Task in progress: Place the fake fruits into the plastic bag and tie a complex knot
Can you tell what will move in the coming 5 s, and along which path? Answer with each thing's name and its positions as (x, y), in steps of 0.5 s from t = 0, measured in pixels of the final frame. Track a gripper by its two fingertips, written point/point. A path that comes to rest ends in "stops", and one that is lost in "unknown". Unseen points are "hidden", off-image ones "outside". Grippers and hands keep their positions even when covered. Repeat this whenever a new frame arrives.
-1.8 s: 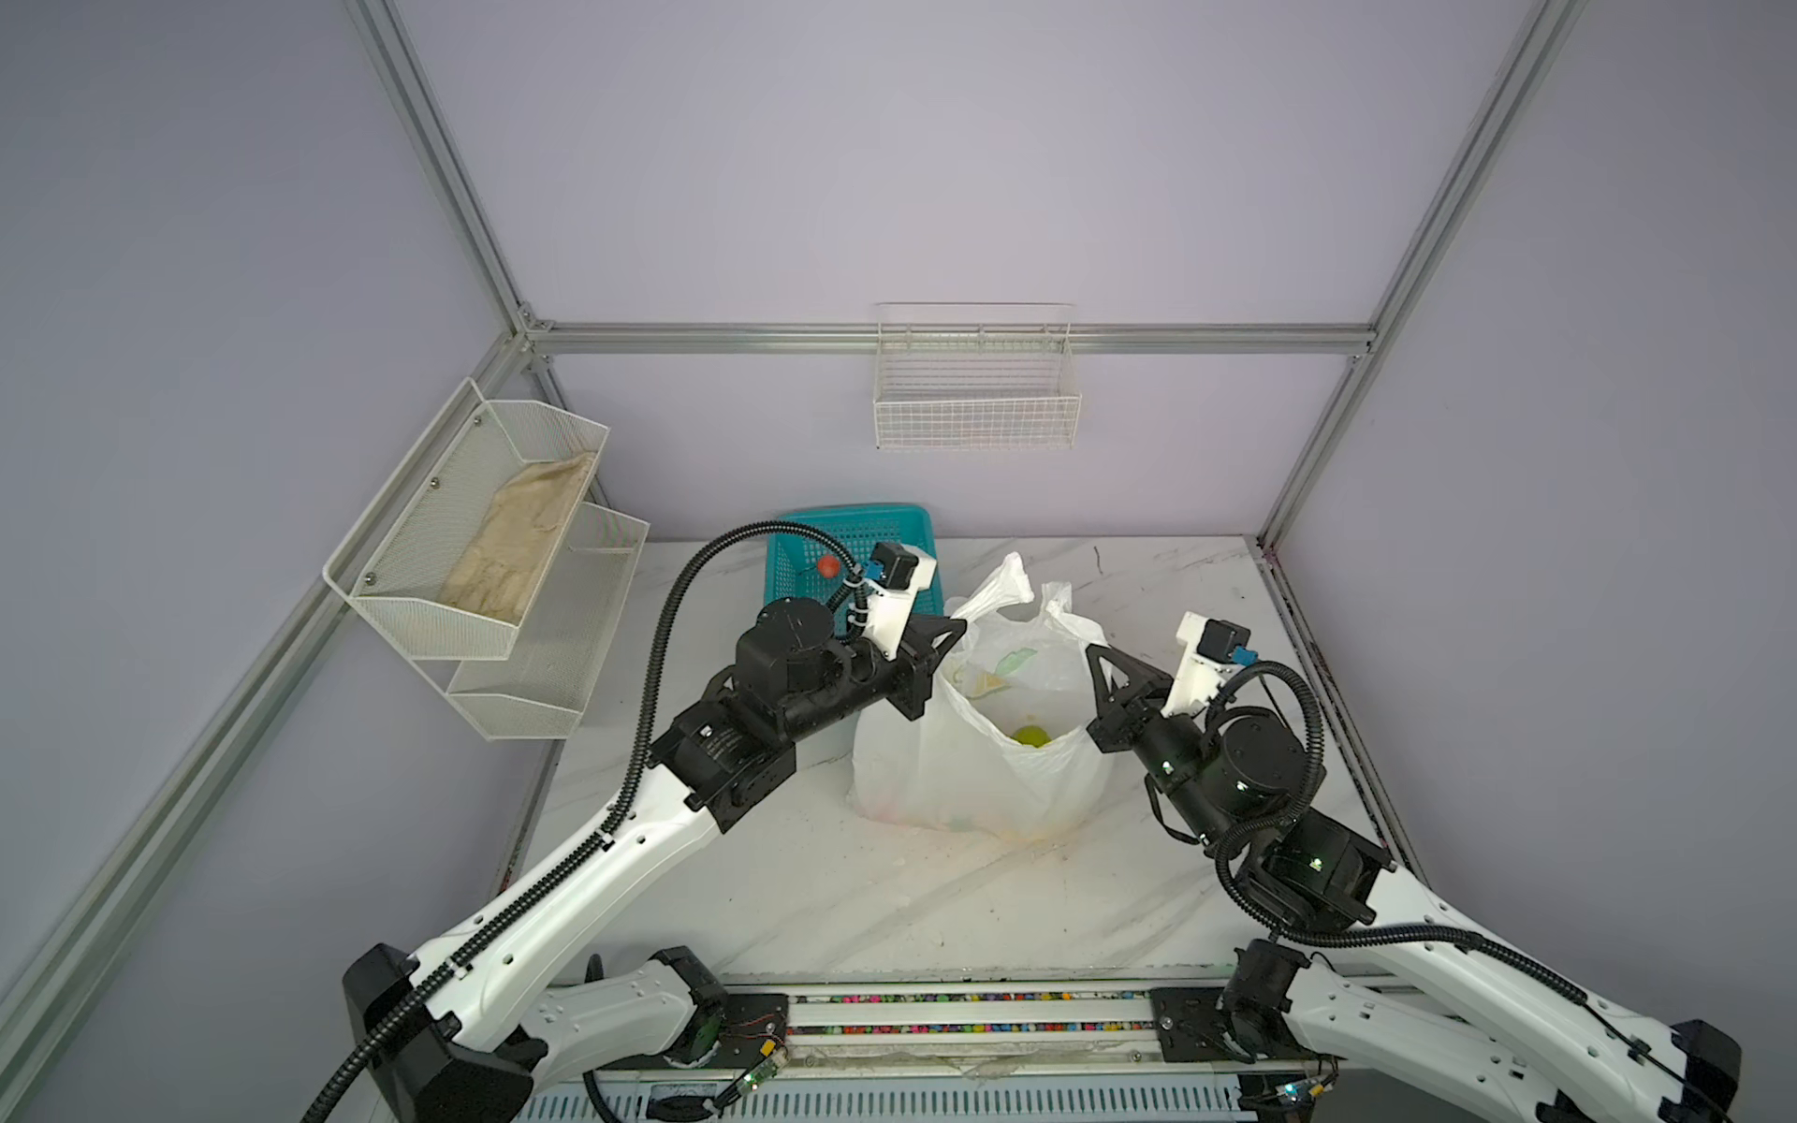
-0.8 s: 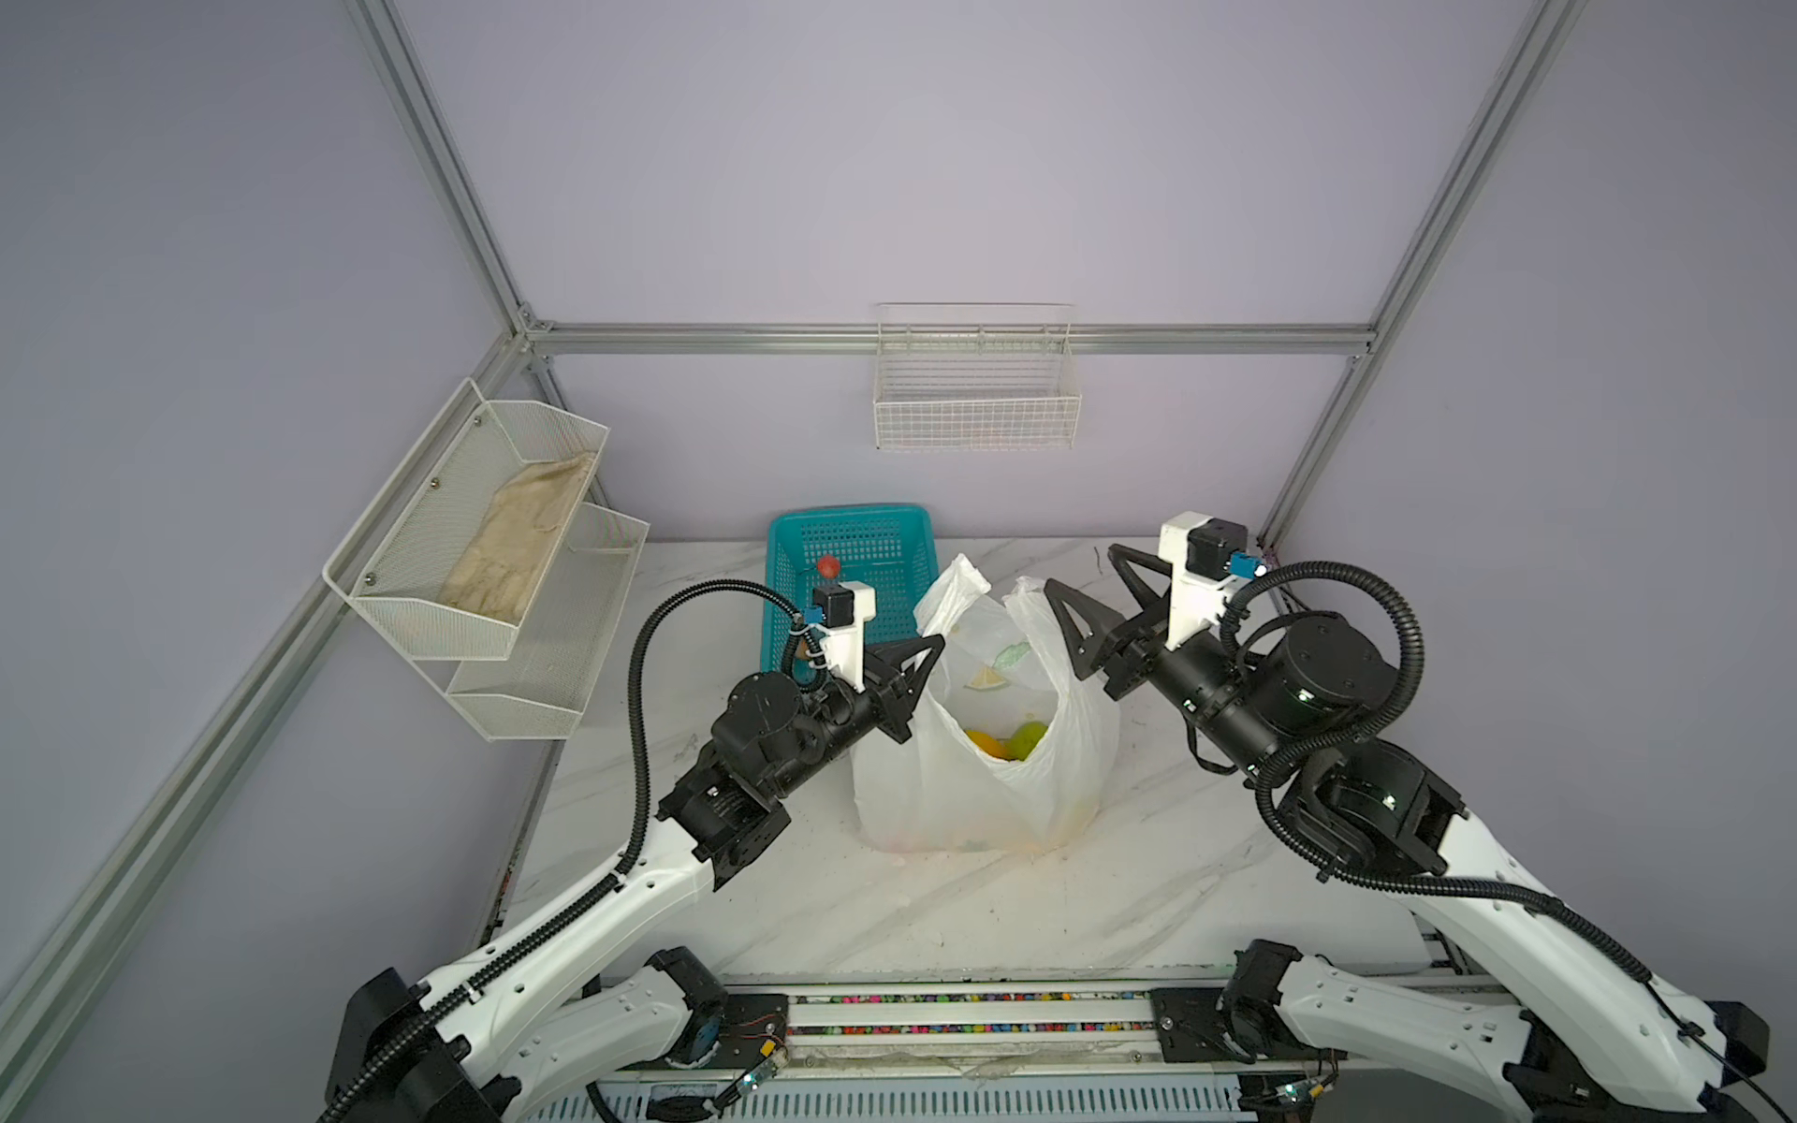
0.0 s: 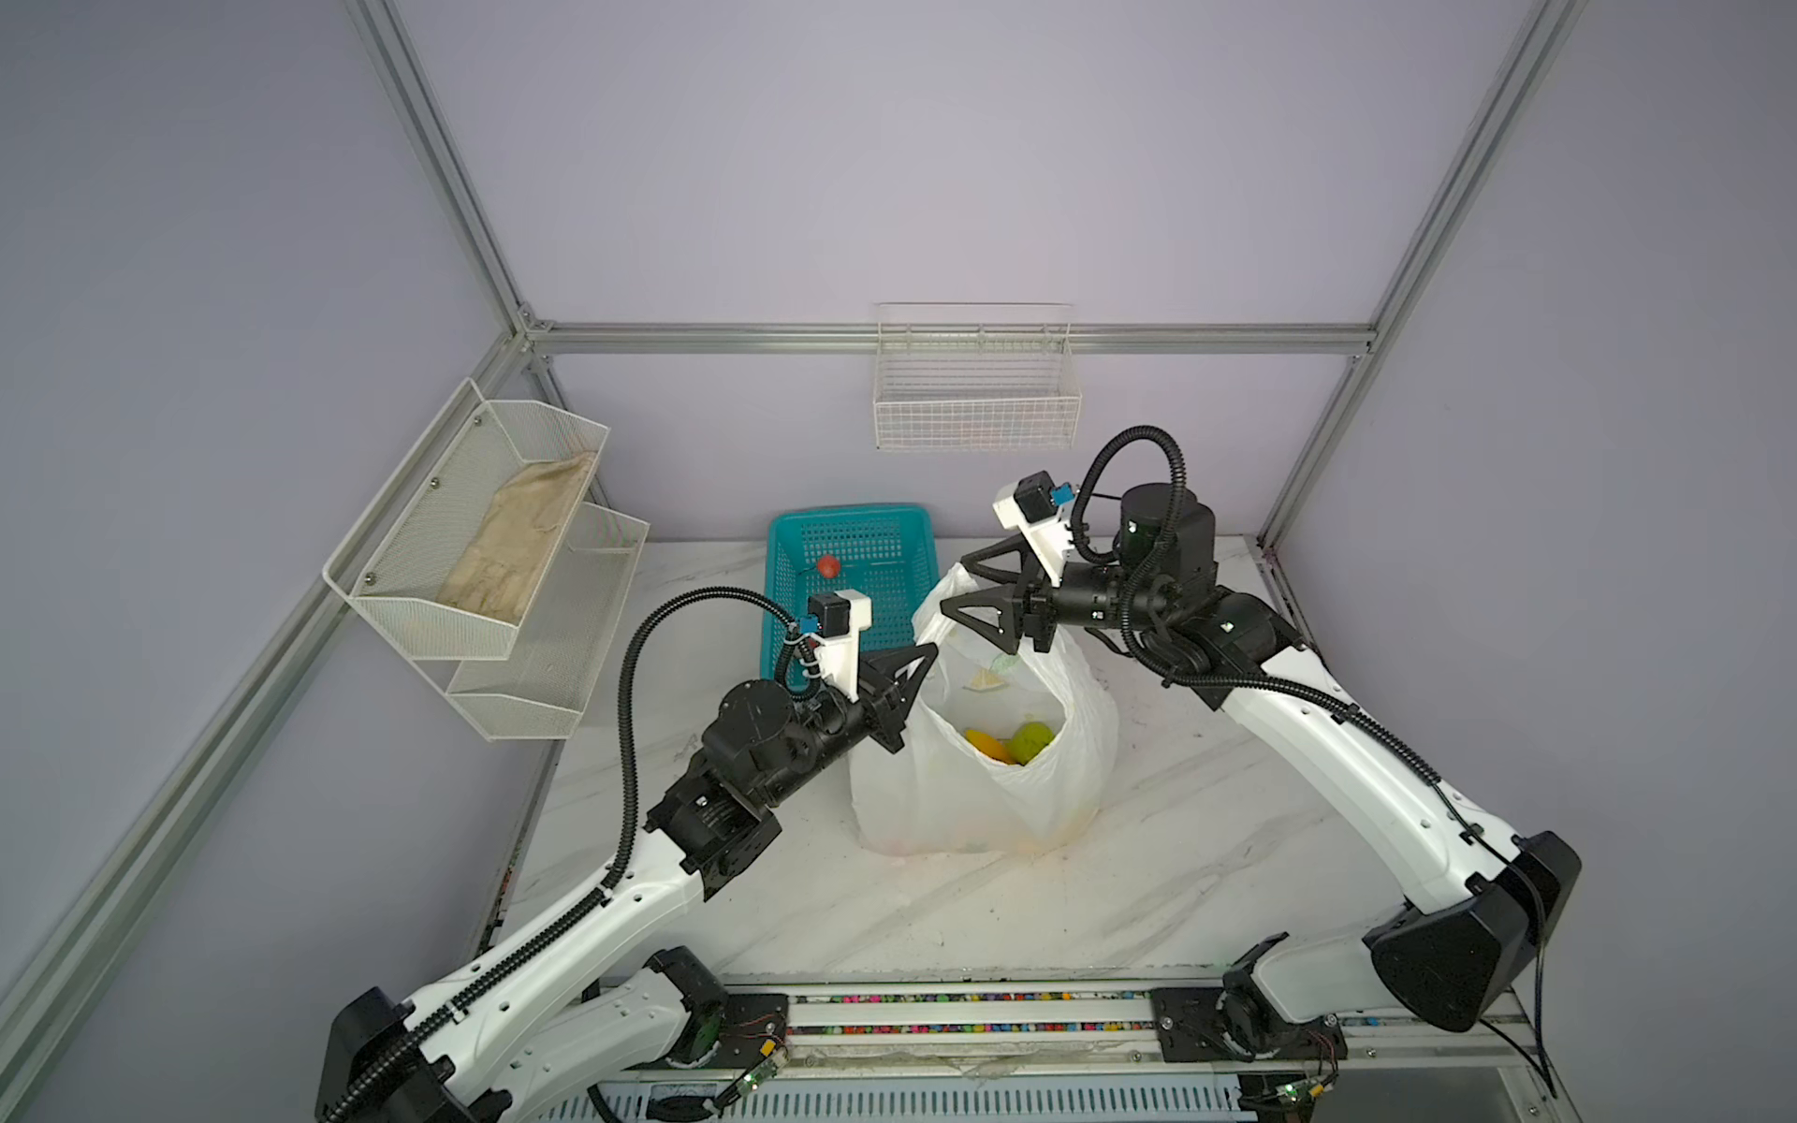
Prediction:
robot's left gripper: (934, 647)/(935, 648) (915, 656)/(940, 673) (892, 626)/(949, 681) (911, 592)/(955, 664) (957, 614)/(971, 653) (943, 644)/(944, 646) (941, 633)/(942, 634) (941, 632)/(942, 634) (932, 634)/(933, 635) (862, 626)/(863, 626) (854, 616)/(855, 616)
robot's right gripper: (944, 605)/(962, 564) (952, 585)/(952, 584) (960, 596)/(960, 596) (966, 607)/(966, 607) (965, 605)/(965, 605) (993, 616)/(1017, 574) (1040, 680)/(1082, 618) (1032, 684)/(1079, 636) (1030, 628)/(1030, 628) (1088, 602)/(1088, 602) (1065, 615)/(1073, 610)

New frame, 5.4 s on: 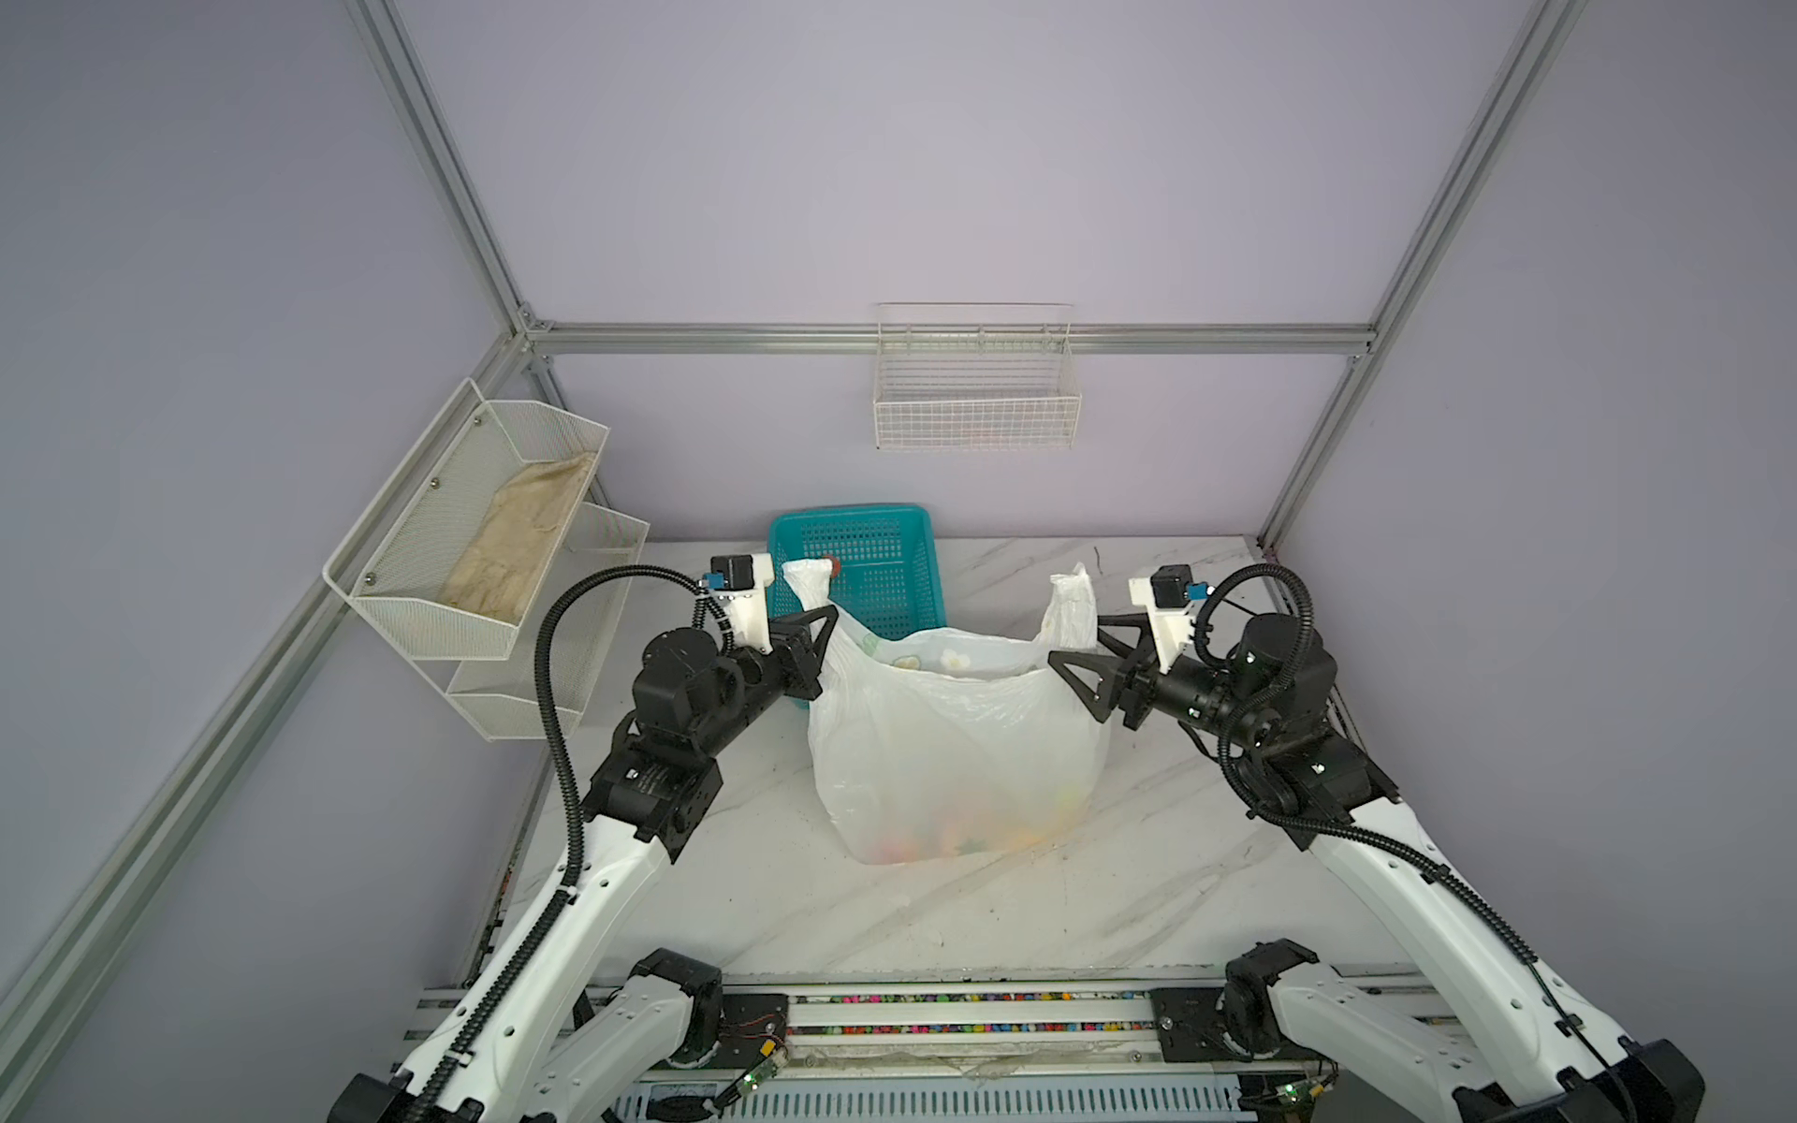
robot's left gripper: (834, 611)/(835, 611) (839, 616)/(840, 616) (847, 621)/(848, 622) (880, 619)/(881, 619) (923, 603)/(924, 604) (932, 636)/(933, 637) (937, 623)/(948, 640) (892, 625)/(920, 670) (868, 620)/(899, 673) (890, 635)/(910, 673) (922, 622)/(934, 655)
robot's right gripper: (1053, 654)/(1084, 622) (1056, 642)/(1079, 606) (1037, 641)/(1049, 608) (1050, 625)/(1050, 625) (1029, 659)/(1029, 659) (1014, 666)/(1014, 666) stops

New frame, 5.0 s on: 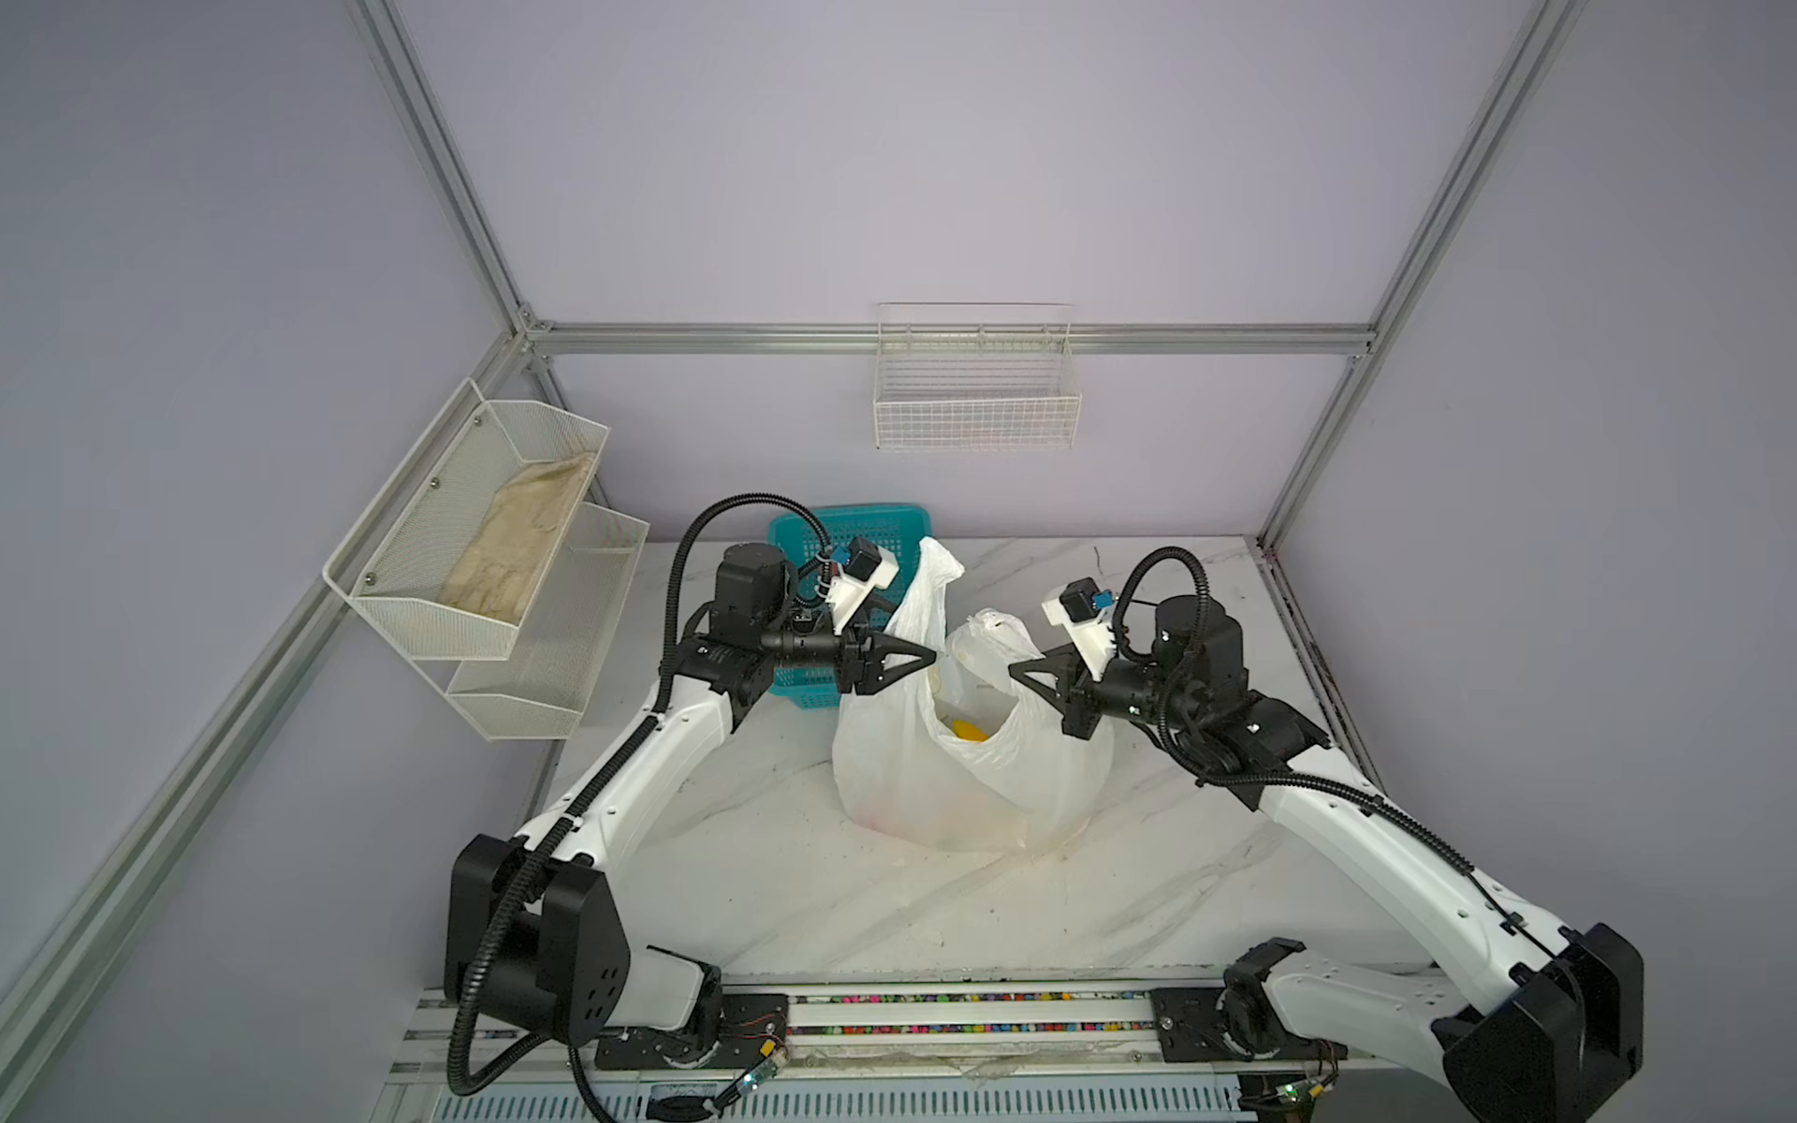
robot's left gripper: (922, 622)/(934, 655) (893, 602)/(911, 652) (905, 622)/(916, 654) (917, 636)/(920, 646) (917, 637)/(917, 638) (922, 655)/(923, 657) (949, 696)/(949, 697) (958, 676)/(959, 677) stops
robot's right gripper: (1012, 667)/(1012, 667) (1012, 667)/(1012, 667) (1009, 666)/(1009, 666) (1009, 664)/(1009, 664) (1015, 649)/(1015, 649) (1012, 655)/(1012, 655) (1023, 640)/(1023, 640) stops

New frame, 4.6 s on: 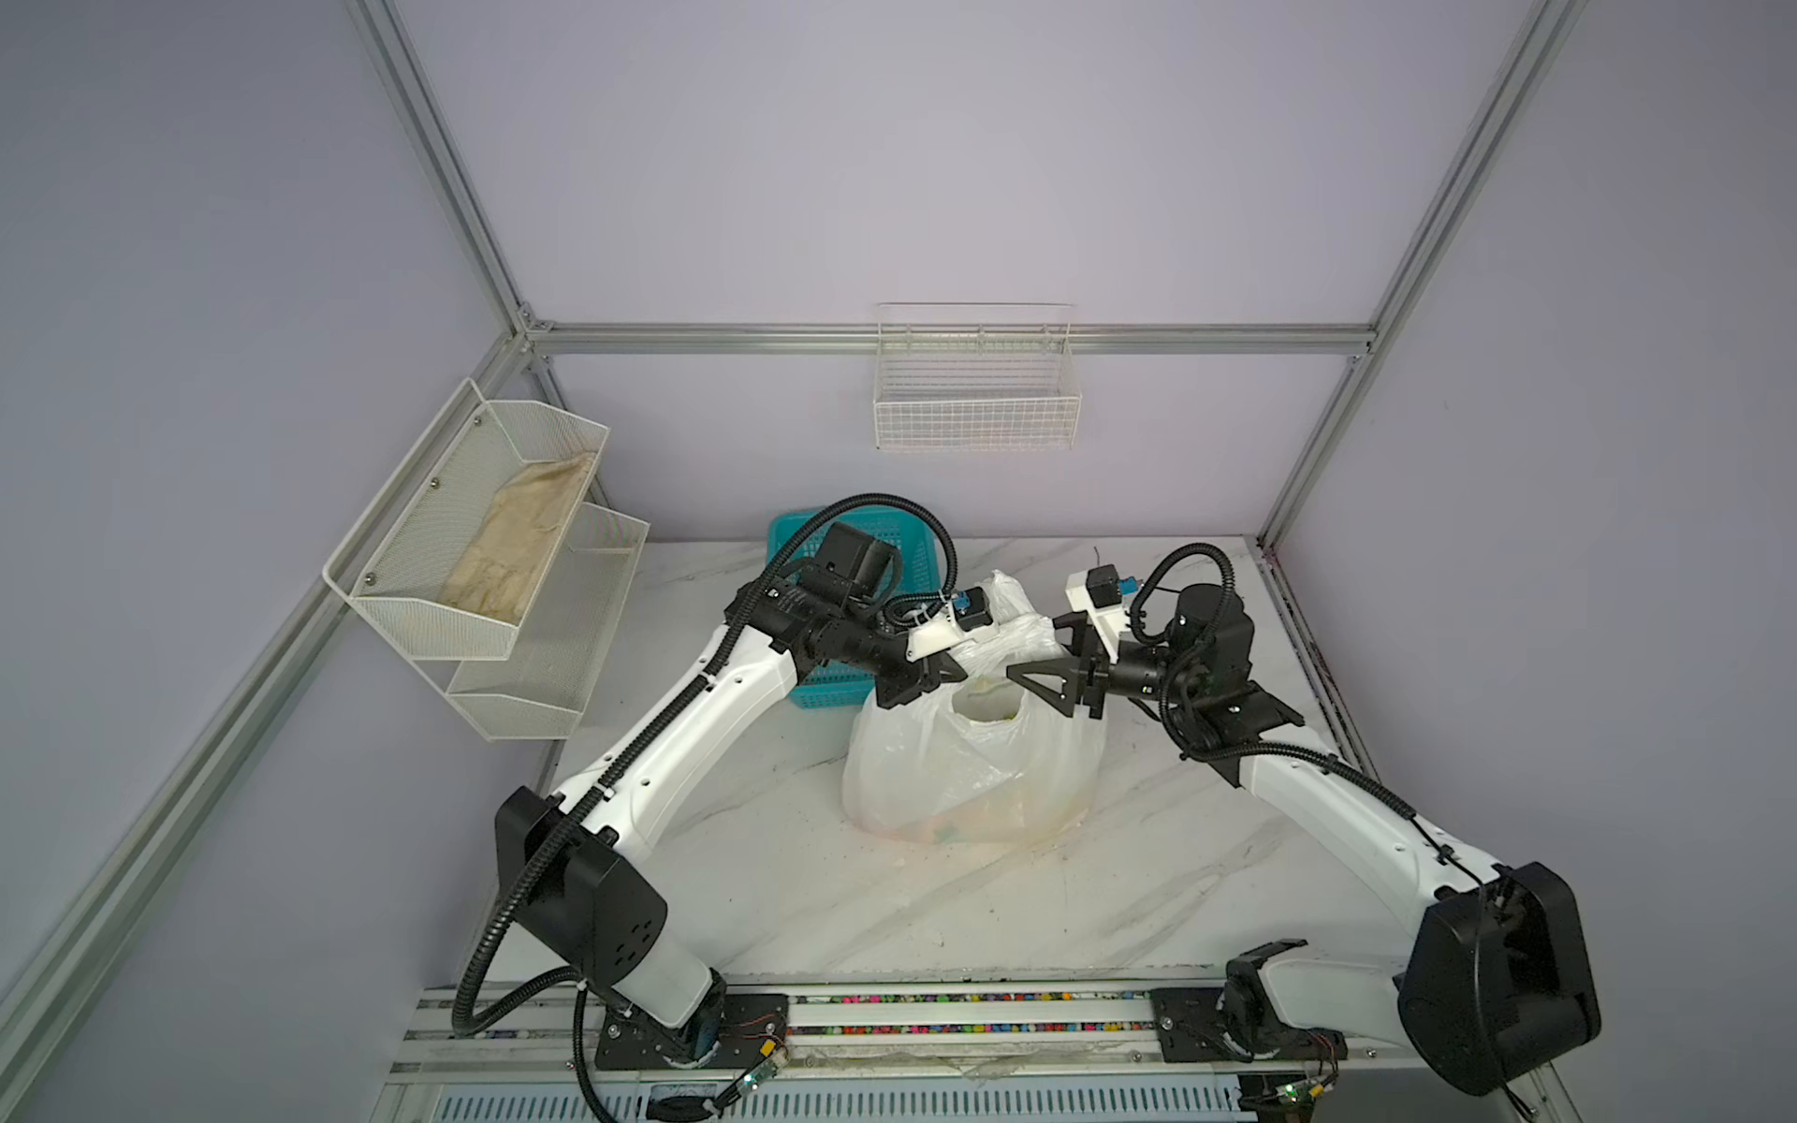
robot's left gripper: (965, 675)/(965, 676) (970, 672)/(971, 673) (968, 675)/(968, 676) (965, 671)/(965, 672) (963, 666)/(964, 667) (957, 663)/(959, 673) (952, 594)/(973, 656) (1009, 602)/(1015, 626) (1022, 612)/(1022, 613) (998, 640)/(998, 641) (987, 666)/(989, 671)

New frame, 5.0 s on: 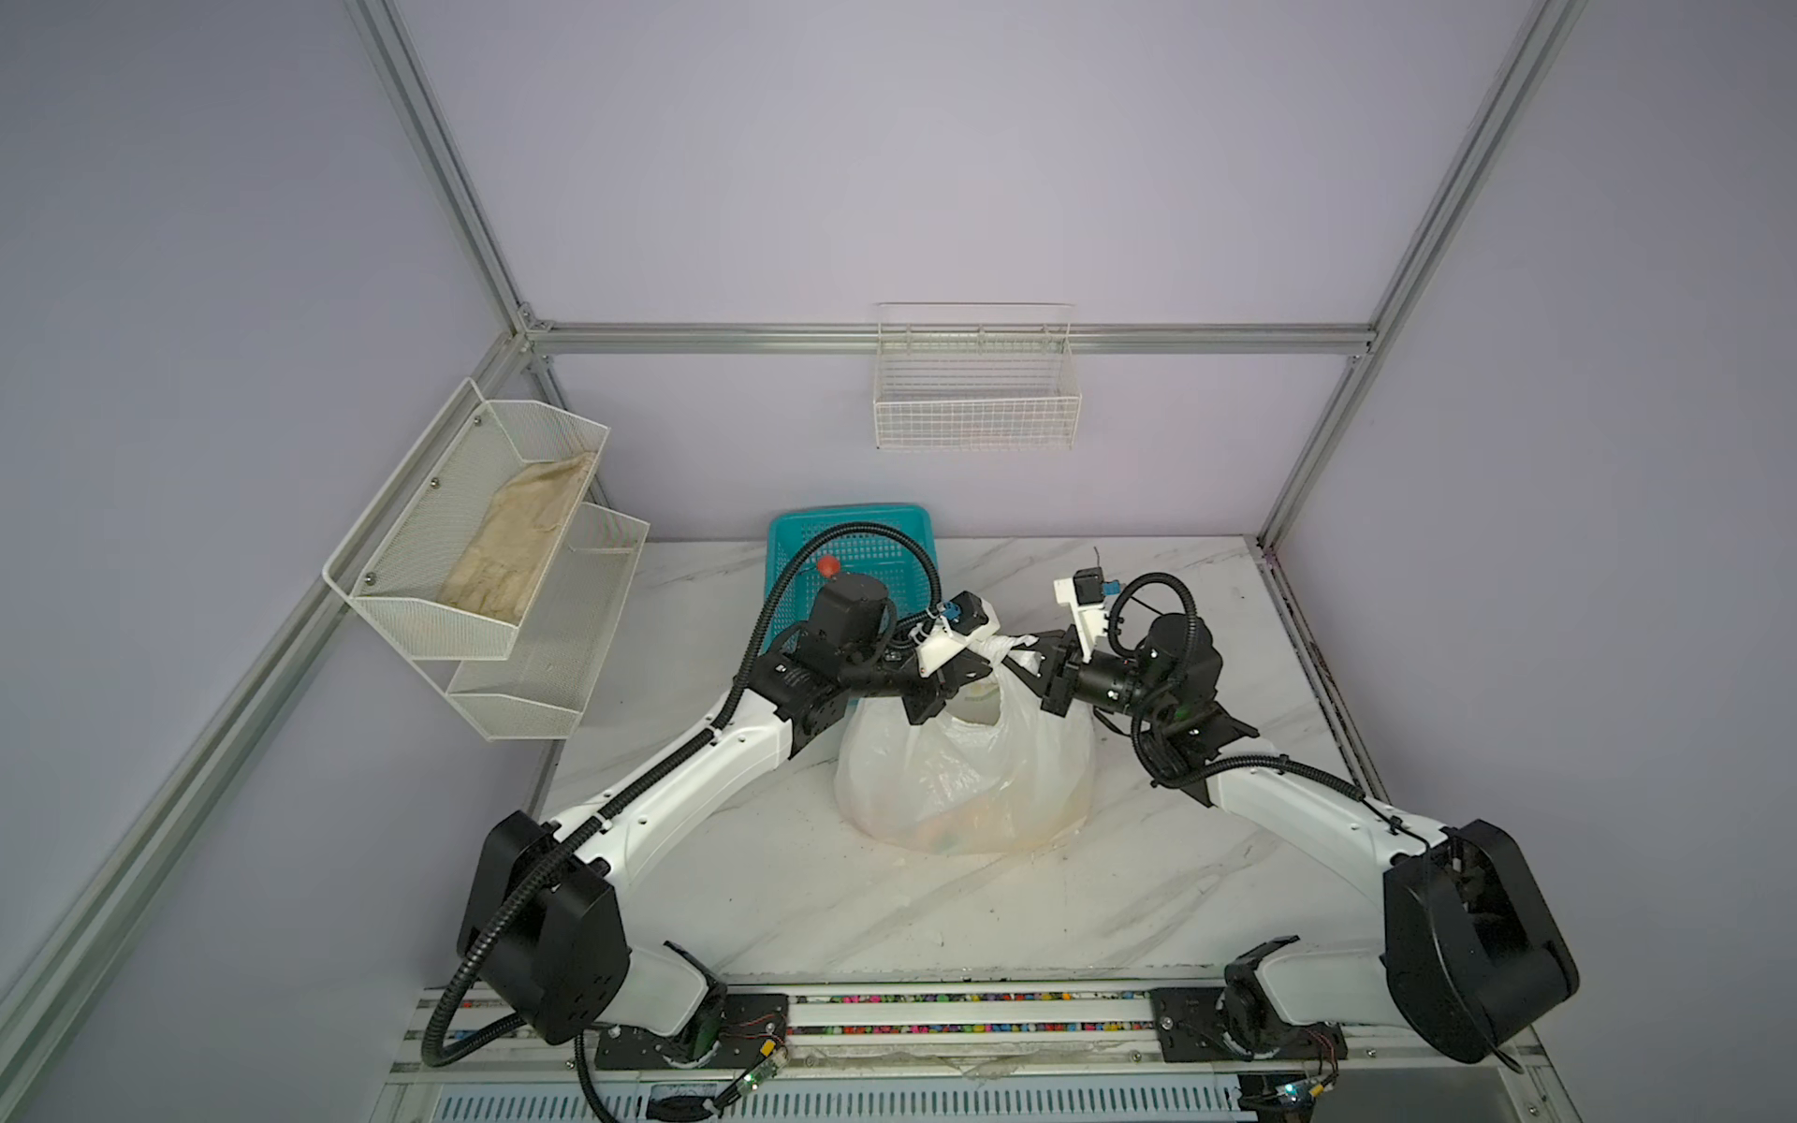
robot's left gripper: (987, 666)/(989, 671) (989, 678)/(990, 681) (982, 686)/(983, 689) (980, 688)/(982, 691) (979, 687)/(981, 691) (955, 662)/(971, 701) (947, 628)/(968, 684) (971, 648)/(980, 678) stops

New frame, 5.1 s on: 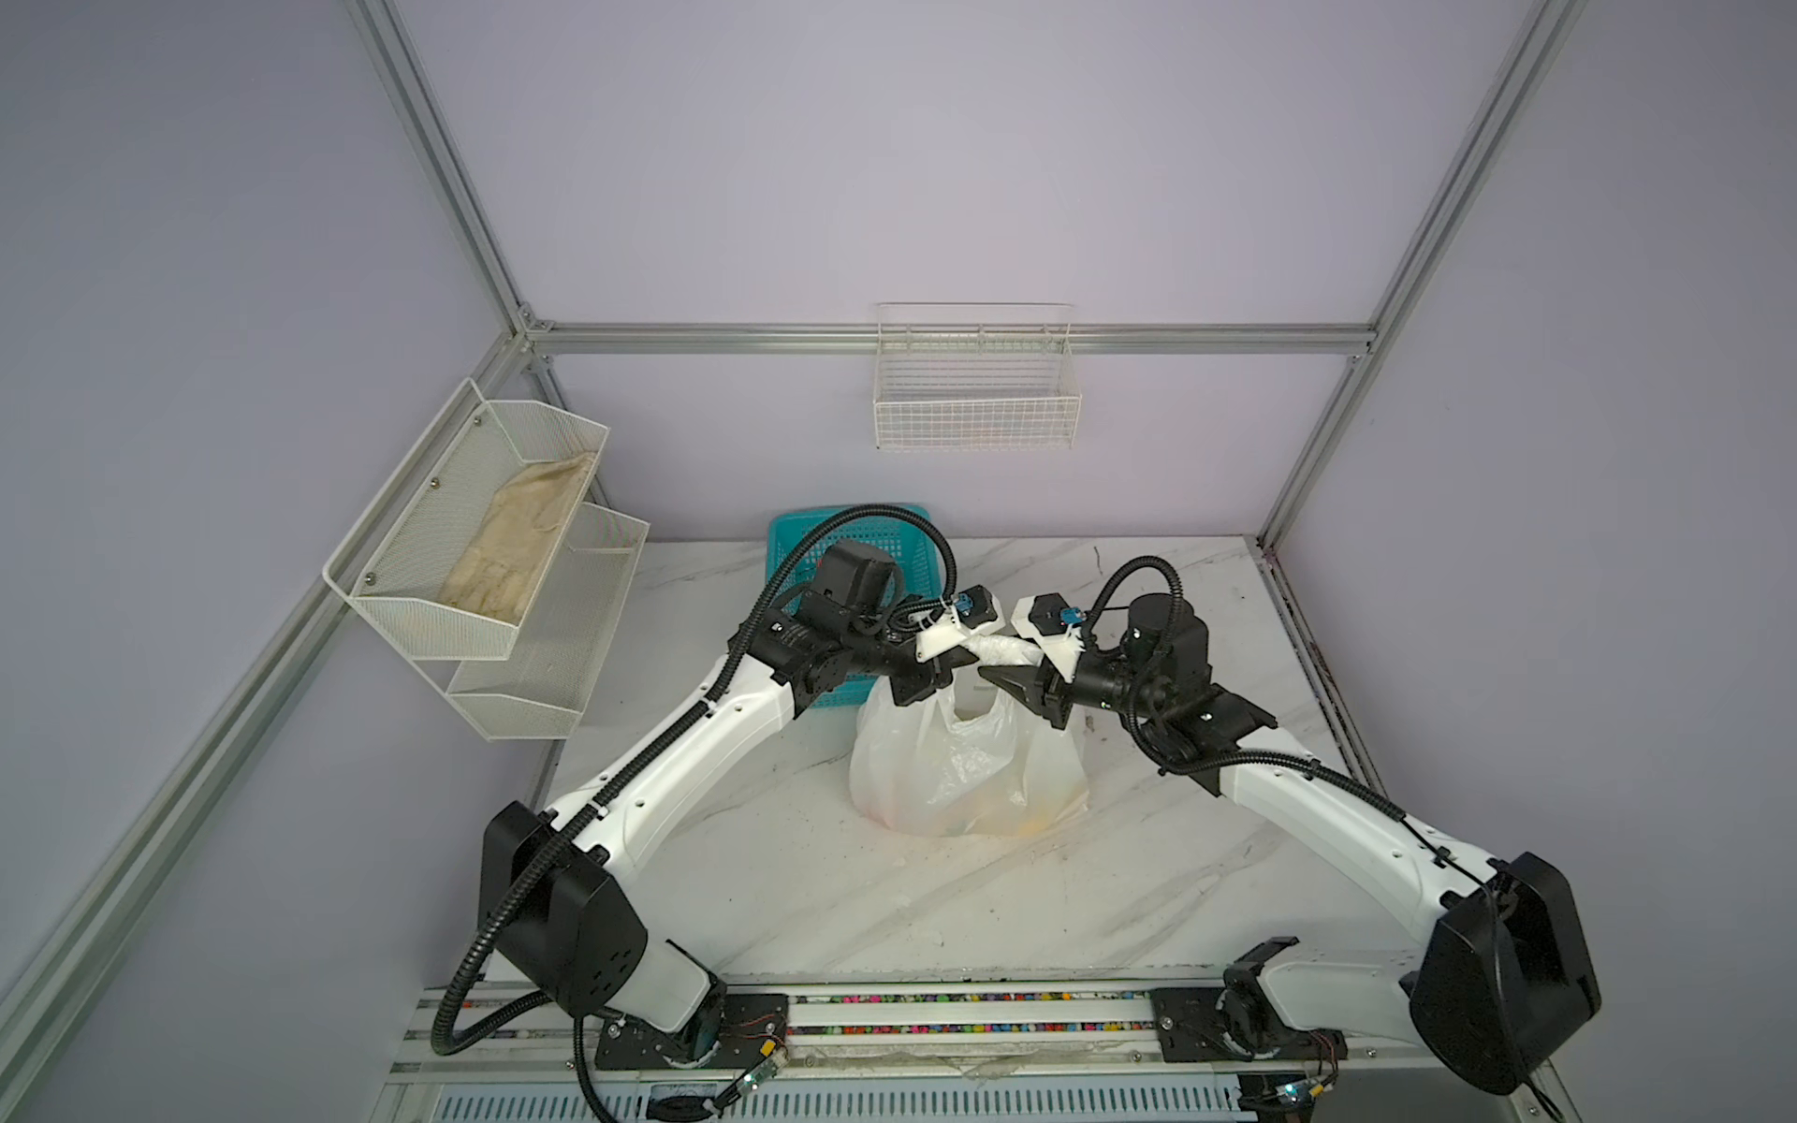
robot's left gripper: (978, 657)/(978, 659) (966, 655)/(969, 664) (963, 660)/(963, 661) (974, 655)/(975, 657) (980, 672)/(983, 678) (989, 695)/(1000, 715) (981, 707)/(999, 737) (918, 651)/(952, 687) (895, 608)/(929, 633) (931, 606)/(956, 641) (965, 621)/(983, 654)
robot's right gripper: (979, 670)/(988, 647) (988, 658)/(988, 657) (995, 656)/(995, 655) (994, 644)/(994, 644) (1003, 633)/(1003, 633) (988, 638)/(988, 638) (977, 640)/(977, 640) (984, 639)/(984, 638) (998, 637)/(998, 636) (1000, 626)/(1000, 626) (994, 622)/(994, 621)

